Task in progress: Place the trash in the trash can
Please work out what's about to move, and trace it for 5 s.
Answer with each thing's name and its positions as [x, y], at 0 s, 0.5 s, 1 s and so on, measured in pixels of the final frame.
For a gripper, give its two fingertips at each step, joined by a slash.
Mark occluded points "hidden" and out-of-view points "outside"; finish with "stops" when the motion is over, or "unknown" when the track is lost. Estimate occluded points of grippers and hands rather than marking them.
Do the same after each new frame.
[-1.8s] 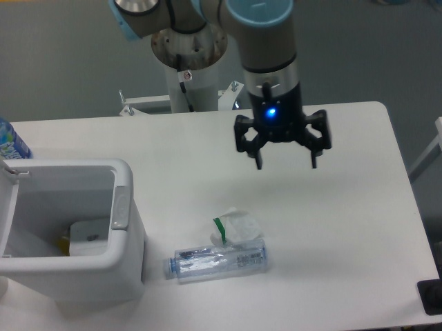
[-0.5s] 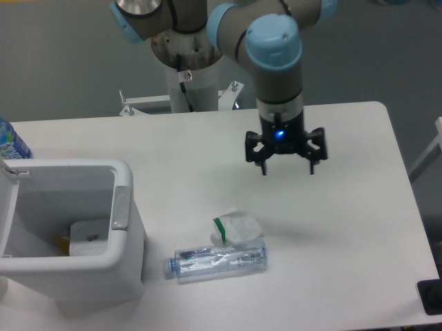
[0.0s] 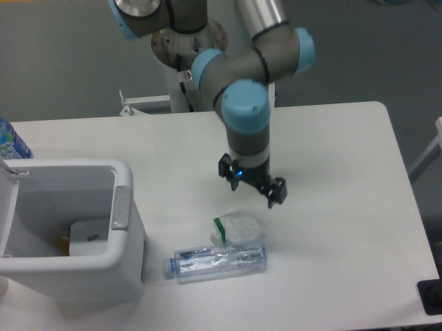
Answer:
white wrapper with green stripe: [237, 228] [237, 225] [237, 221] [237, 218] [247, 199] [227, 197] [129, 205] [113, 216] [96, 227] [79, 239] [79, 239]
gripper: [271, 202]/[237, 186] [248, 221]/[220, 199] [231, 216]/[220, 208] [225, 206]/[225, 206] [235, 179]/[235, 179] [212, 175]/[212, 175] [113, 185]/[113, 185] [80, 199]/[31, 177] [144, 199]/[83, 185] [266, 198]/[211, 209] [292, 236]/[246, 226]

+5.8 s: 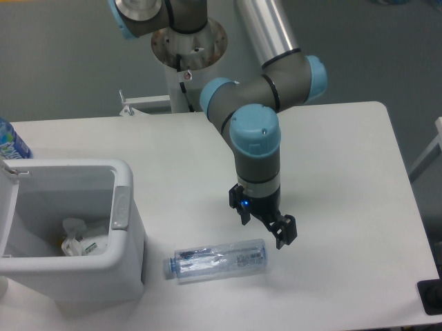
clear plastic bottle: [218, 261] [218, 261] [218, 261] [218, 261] [218, 263] [221, 272] [221, 273] [221, 274] [230, 278] [242, 283] [231, 281]
gripper: [280, 244]/[248, 222] [272, 252]/[247, 225] [261, 263]/[238, 235] [255, 267]/[233, 238] [254, 268]/[232, 241] [254, 267]/[235, 244] [253, 266]/[235, 245] [252, 265]/[236, 246] [252, 266]/[237, 249] [274, 269]/[253, 254] [273, 260]/[242, 251]

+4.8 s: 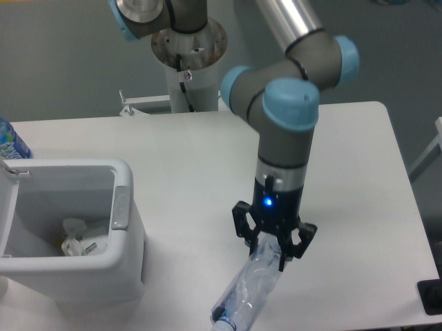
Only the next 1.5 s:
clear plastic bottle: [250, 287] [192, 270] [135, 253] [77, 236]
gripper: [283, 268]/[255, 257] [202, 233]/[166, 225] [72, 209]/[38, 196] [69, 204]/[16, 181]

